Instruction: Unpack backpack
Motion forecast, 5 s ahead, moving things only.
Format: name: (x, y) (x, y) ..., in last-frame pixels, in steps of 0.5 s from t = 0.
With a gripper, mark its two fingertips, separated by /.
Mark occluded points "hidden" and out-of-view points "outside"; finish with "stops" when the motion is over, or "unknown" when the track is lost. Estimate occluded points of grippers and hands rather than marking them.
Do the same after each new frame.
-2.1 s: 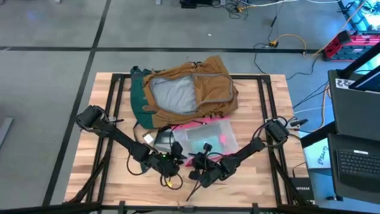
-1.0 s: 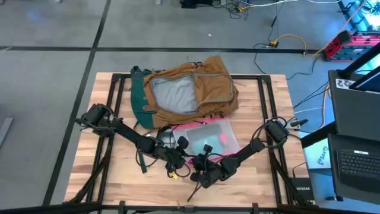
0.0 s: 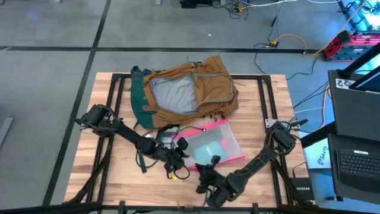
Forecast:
translucent pouch with pink trim: (209, 145) (214, 150) (213, 151) (212, 150) (211, 150) (209, 146) (208, 145) stops
light blue packet: (210, 153) (213, 159) (212, 160) (211, 159) (211, 158) (209, 153) (209, 152) stops
black USB cable: (184, 131) (189, 132) (191, 130) (192, 128) (192, 127) (189, 125) stops
left gripper: (189, 156)/(188, 158) (188, 153)/(186, 155) (188, 150)/(187, 151) (189, 144)/(188, 146) (189, 144)/(188, 146) (189, 144)/(188, 146) (189, 148)/(187, 150) (189, 156)/(186, 160) (190, 160)/(185, 167) (189, 161)/(186, 165) (188, 159)/(187, 161)
right gripper: (195, 165)/(196, 163) (199, 169)/(200, 165) (198, 175)/(204, 165) (204, 176)/(211, 167) (206, 180)/(212, 171) (205, 172)/(209, 166) (206, 168)/(208, 165) stops

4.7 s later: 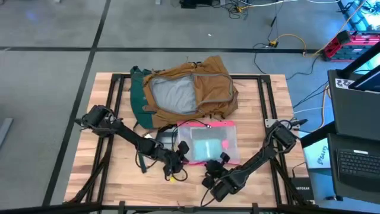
left gripper: (188, 160)/(186, 163) (188, 158)/(187, 160) (187, 156)/(186, 157) stops
right gripper: (205, 165)/(207, 162) (205, 166)/(207, 163) (209, 167)/(211, 164) (219, 168)/(221, 166) (230, 170)/(233, 168) (235, 171)/(237, 168) (234, 172)/(237, 168) (225, 171)/(232, 166) (211, 174)/(215, 168) (210, 171)/(213, 166) (209, 167)/(213, 162)

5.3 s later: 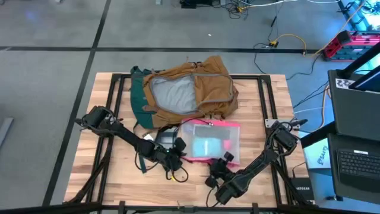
left gripper: (186, 153)/(185, 155) (188, 153)/(187, 156) (190, 152)/(188, 157) (192, 151)/(189, 158) (192, 147)/(191, 150) (192, 150)/(191, 152) stops
right gripper: (208, 164)/(213, 159) (207, 163)/(212, 158) (206, 161)/(211, 157) (205, 160)/(210, 156) (204, 160)/(207, 156) (200, 160)/(205, 155) (199, 161)/(204, 154) (199, 159)/(205, 152) (200, 157)/(206, 151) stops

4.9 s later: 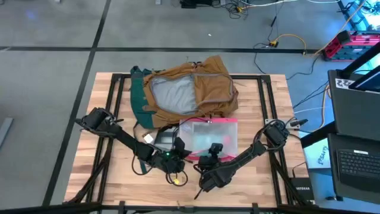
light blue packet: (207, 144) (207, 144) (206, 143) (205, 143) (205, 142) (205, 142) (204, 144) (203, 145) (199, 150) (186, 159) (166, 162)
left gripper: (192, 151)/(191, 153) (192, 151)/(191, 153) (192, 152)/(190, 154) (192, 154)/(190, 157) (192, 157)/(189, 162) (197, 146)/(194, 152) (197, 145)/(194, 151) (197, 145)/(194, 149) (192, 149)/(190, 152) (178, 158)/(177, 160) (157, 161)/(156, 163)
right gripper: (200, 156)/(208, 150) (202, 156)/(210, 150) (203, 153)/(208, 148) (204, 150)/(207, 146) (204, 147)/(208, 141) (204, 148)/(208, 141) (205, 151)/(209, 143) (205, 153)/(209, 146) (207, 155)/(211, 147) (210, 155)/(215, 147) (210, 155)/(215, 147)

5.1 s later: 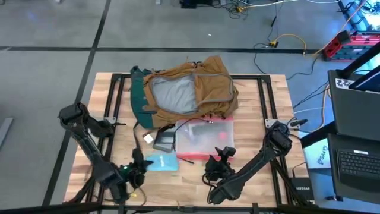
light blue packet: (161, 162) (153, 168) (154, 160) (154, 161) (154, 161) (154, 162) stops
left gripper: (153, 162)/(152, 163) (145, 165)/(144, 167) (146, 157)/(144, 162) (150, 158)/(148, 170) (168, 152)/(167, 163) (189, 148)/(185, 159) (190, 141)/(187, 151) (191, 144)/(189, 147) (191, 147)/(190, 149) stops
right gripper: (210, 155)/(216, 147) (210, 155)/(215, 147) (210, 156)/(215, 147) (209, 156)/(214, 148) (208, 156)/(213, 148) (206, 157)/(212, 149) (202, 161)/(208, 153) (199, 166)/(204, 156) (195, 161)/(199, 153) (192, 152)/(198, 147) (191, 148)/(198, 143)

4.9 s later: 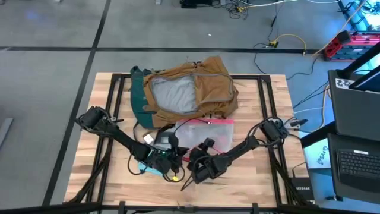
small gray packet: (191, 140) (190, 139) (190, 140) (191, 141) (190, 141) (190, 141) (189, 141) (189, 141) (189, 141) (189, 146) (190, 155)
right gripper: (192, 149)/(198, 144) (190, 145)/(197, 141) (190, 148)/(196, 145) (191, 154)/(197, 151) (191, 152)/(198, 148) (188, 147)/(196, 143) (186, 145)/(194, 141) (186, 145)/(194, 141) (187, 144)/(191, 142) (187, 150)/(191, 149) (191, 160)/(195, 157)

